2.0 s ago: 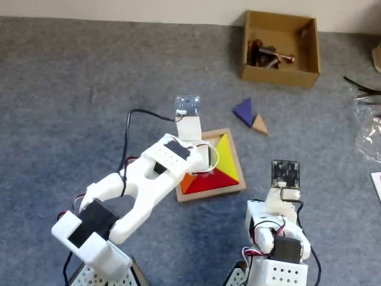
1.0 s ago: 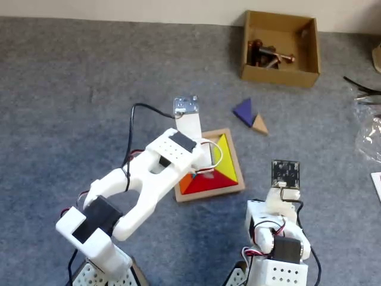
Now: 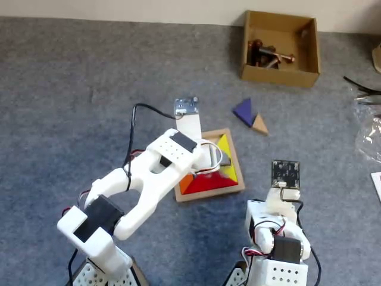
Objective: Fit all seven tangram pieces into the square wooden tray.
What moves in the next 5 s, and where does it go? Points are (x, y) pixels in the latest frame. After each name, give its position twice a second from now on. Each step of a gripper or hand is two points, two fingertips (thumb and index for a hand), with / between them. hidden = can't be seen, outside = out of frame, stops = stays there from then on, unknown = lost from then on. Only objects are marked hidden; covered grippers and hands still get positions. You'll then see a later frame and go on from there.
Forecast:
left gripper: (190, 163)/(218, 161) (190, 163)/(218, 162) (181, 154)/(209, 154) (177, 147)/(197, 148) (176, 141)/(184, 141) (183, 147)/(187, 147) (191, 155)/(195, 157) (192, 156)/(195, 157) (195, 158)/(199, 160) (191, 160)/(195, 161) (174, 155)/(178, 156)

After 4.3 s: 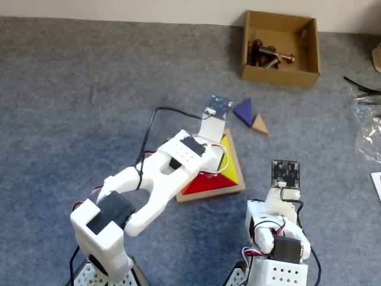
left gripper: (198, 162)/(202, 163) (181, 157)/(185, 158) (164, 151)/(167, 153) (146, 146)/(150, 148) (147, 155)/(158, 171) (147, 159)/(165, 181) (148, 157)/(170, 176) (142, 159)/(163, 178) (142, 160)/(163, 180) (143, 160)/(162, 180) (144, 162)/(164, 181)

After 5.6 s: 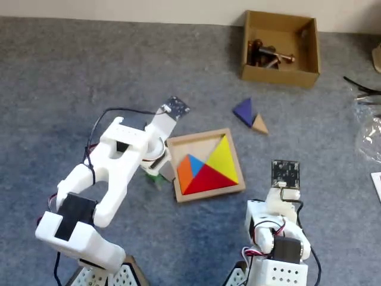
green square piece: (157, 170) (157, 170) (157, 170) (152, 169) (148, 166) hidden hidden hidden (220, 101) stops
left gripper: (146, 165)/(167, 184) (143, 168)/(159, 191) (138, 167)/(151, 193) (138, 163)/(152, 182) (142, 159)/(154, 174) (145, 141)/(157, 155) (178, 135)/(190, 150) (180, 144)/(183, 148) (173, 135)/(176, 139) (166, 123)/(168, 126) (150, 111)/(154, 113)

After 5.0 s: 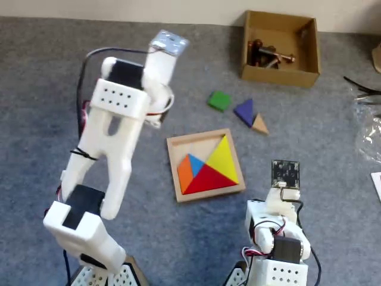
left gripper: (150, 111)/(154, 113) (120, 127)/(124, 128) (104, 158)/(108, 159) (101, 187)/(105, 188) (102, 199)/(107, 199) (104, 210)/(108, 211) (104, 216)/(109, 216) stops
right gripper: (265, 223)/(265, 219) (265, 223)/(265, 219) (265, 223)/(265, 219) (265, 223)/(265, 219) (265, 223)/(265, 219) (265, 223)/(265, 219) (265, 223)/(265, 219) (265, 223)/(265, 219) (272, 220)/(272, 216) (286, 213)/(287, 209) (310, 185)/(312, 181)

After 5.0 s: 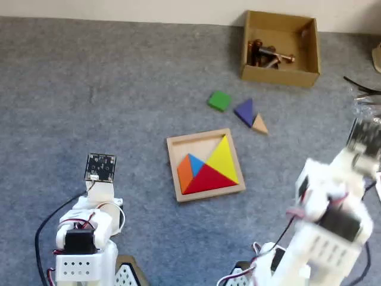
green square piece: (220, 101) (220, 101) (220, 101) (220, 101) (220, 101) (220, 101) hidden hidden (252, 103) hidden hidden
right gripper: (310, 185)/(312, 181) (329, 141)/(331, 137) (327, 112)/(328, 108) (292, 97)/(293, 94) (257, 105)/(255, 102) (235, 113)/(232, 109) (230, 112)/(226, 105) (233, 108)/(225, 93) (248, 110)/(242, 93) (250, 114)/(244, 96) (249, 117)/(242, 99)
human hand: outside outside outside outside outside outside (236, 285)/(242, 279) (245, 278)/(257, 263) (265, 275)/(276, 264) outside outside

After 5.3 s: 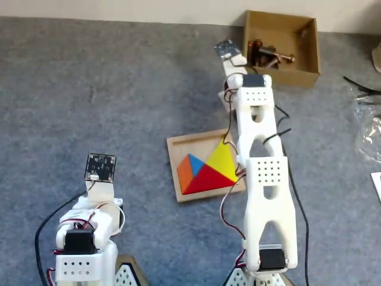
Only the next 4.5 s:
green square piece: hidden hidden hidden hidden hidden (238, 124) (234, 122) (225, 121) hidden (224, 135)
purple triangle piece: hidden (252, 119) (252, 120) hidden hidden (249, 125) (247, 130) (245, 135) stops
right gripper: (248, 119)/(241, 101) (248, 123)/(240, 106) (248, 125)/(240, 108) (248, 126)/(241, 109) (249, 128)/(242, 111) (243, 131)/(235, 115) (237, 130)/(229, 114) (229, 130)/(221, 113) (227, 123)/(218, 107) (228, 133)/(220, 117)

